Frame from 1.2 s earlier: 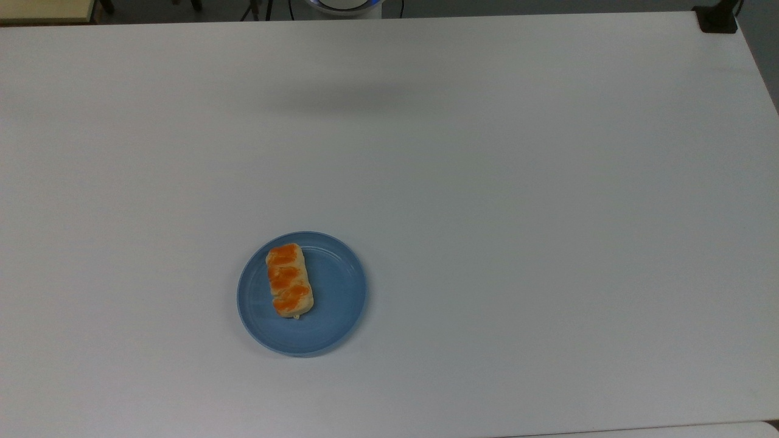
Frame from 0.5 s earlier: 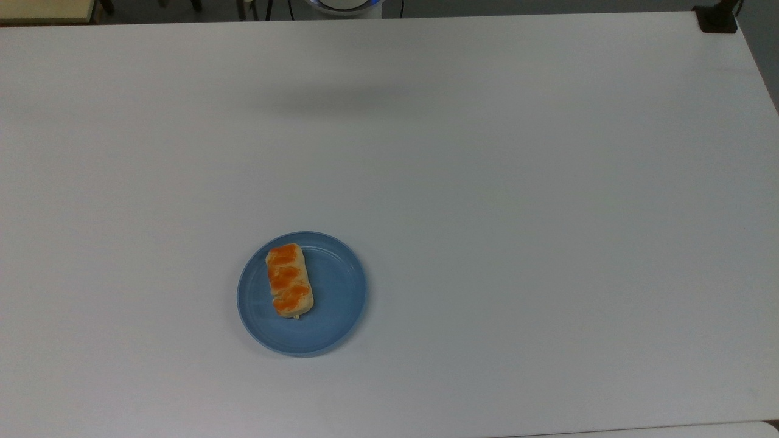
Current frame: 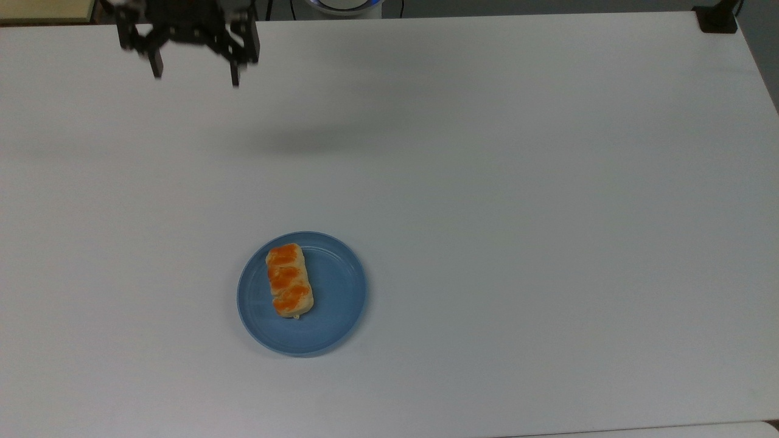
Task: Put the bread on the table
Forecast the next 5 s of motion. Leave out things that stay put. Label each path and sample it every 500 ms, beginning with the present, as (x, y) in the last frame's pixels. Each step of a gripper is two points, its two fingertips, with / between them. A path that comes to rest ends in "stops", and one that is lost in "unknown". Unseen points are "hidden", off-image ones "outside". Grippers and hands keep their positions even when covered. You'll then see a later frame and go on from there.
golden bread loaf: (290, 281) (290, 281) (290, 281) (290, 281) (274, 285) (200, 268) (130, 246) (113, 236) stops
gripper: (163, 80)/(232, 88) (212, 186)/(274, 198) (254, 247)/(310, 262) (260, 266)/(313, 279) (272, 277)/(291, 281) (180, 258)/(198, 263) (122, 240)/(141, 243) (101, 228)/(119, 231) (93, 225)/(135, 233) (69, 198)/(126, 216) (74, 44)/(132, 69)

